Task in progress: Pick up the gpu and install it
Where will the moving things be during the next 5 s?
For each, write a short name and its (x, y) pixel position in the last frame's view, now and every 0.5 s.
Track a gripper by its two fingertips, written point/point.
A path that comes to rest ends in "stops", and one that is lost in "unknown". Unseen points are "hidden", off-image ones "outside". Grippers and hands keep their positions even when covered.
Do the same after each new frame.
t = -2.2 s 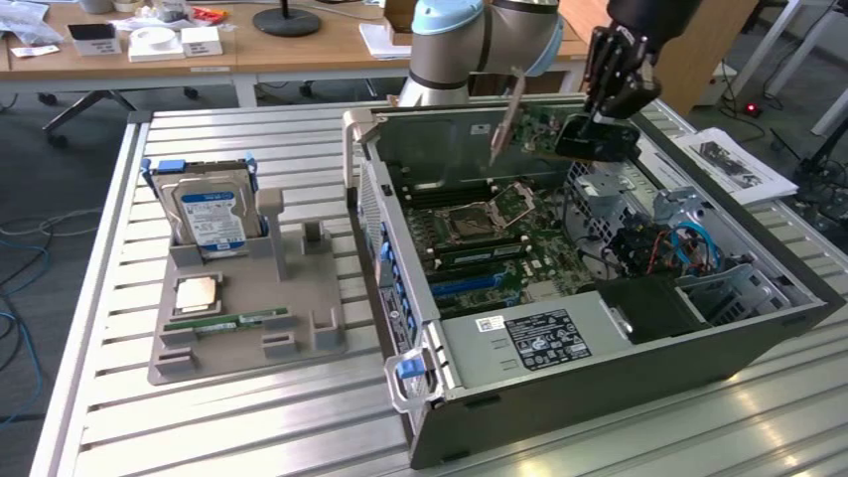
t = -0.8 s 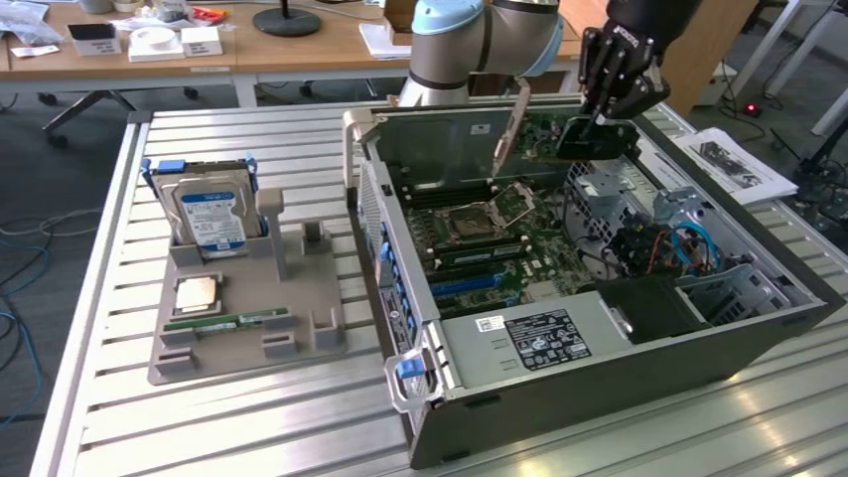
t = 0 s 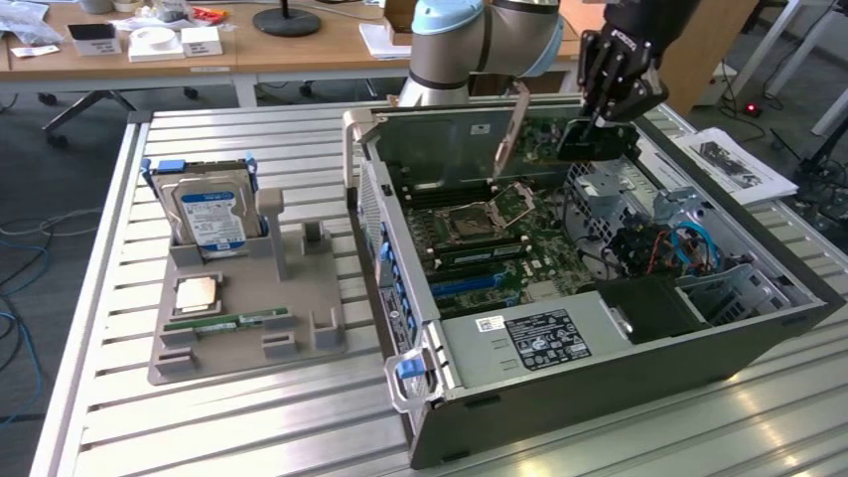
green graphics card: (566, 136) (564, 139) (561, 141) (557, 142) (551, 144) (550, 147) (550, 150) (551, 154) (551, 155) (549, 161) (547, 164)
gripper: (583, 130)/(590, 139) (583, 132)/(589, 141) (579, 134)/(586, 143) (574, 136)/(581, 145) (568, 137)/(575, 146) (567, 140)/(573, 149) (569, 145)/(575, 154) (570, 147)/(576, 156) (569, 147)/(576, 157) (567, 153)/(573, 163) (565, 159)/(571, 168)

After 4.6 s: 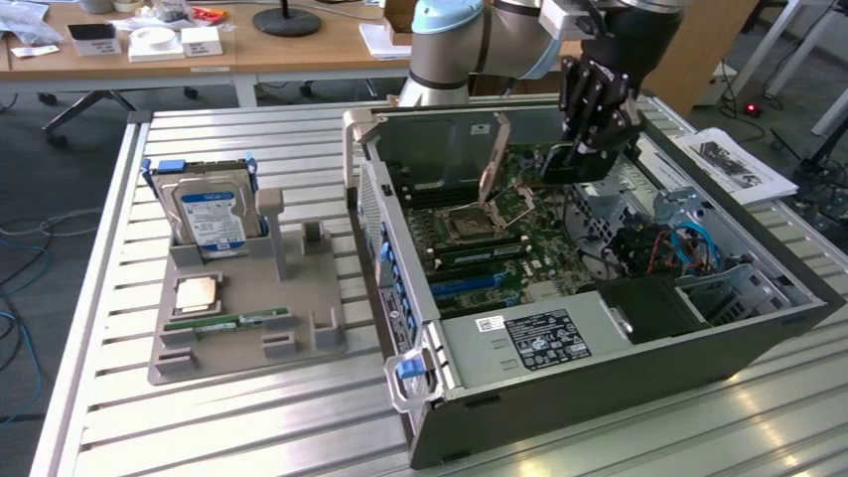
green graphics card: (549, 162) (547, 165) (544, 168) (541, 170) (537, 172) (533, 174) (530, 178) (528, 182) (526, 186) stops
gripper: (566, 154)/(573, 164) (564, 159)/(571, 169) (563, 160)/(570, 169) (559, 161)/(566, 170) (555, 163)/(561, 173) (551, 167)/(557, 177) (548, 171)/(554, 181) (546, 175)/(552, 185) (544, 179)/(550, 188) (543, 182)/(548, 192) (540, 185)/(546, 195)

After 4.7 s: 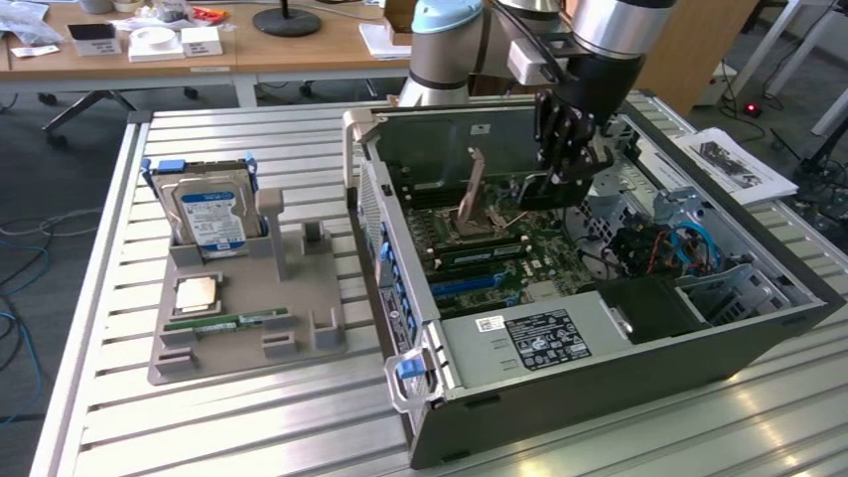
green graphics card: (523, 191) (522, 193) (521, 195) (520, 197) (519, 199) (518, 202) stops
gripper: (542, 183)/(547, 193) (540, 186)/(545, 196) (538, 190)/(543, 199) (537, 190)/(543, 200) (537, 192)/(542, 202) (535, 195)/(541, 205) stops

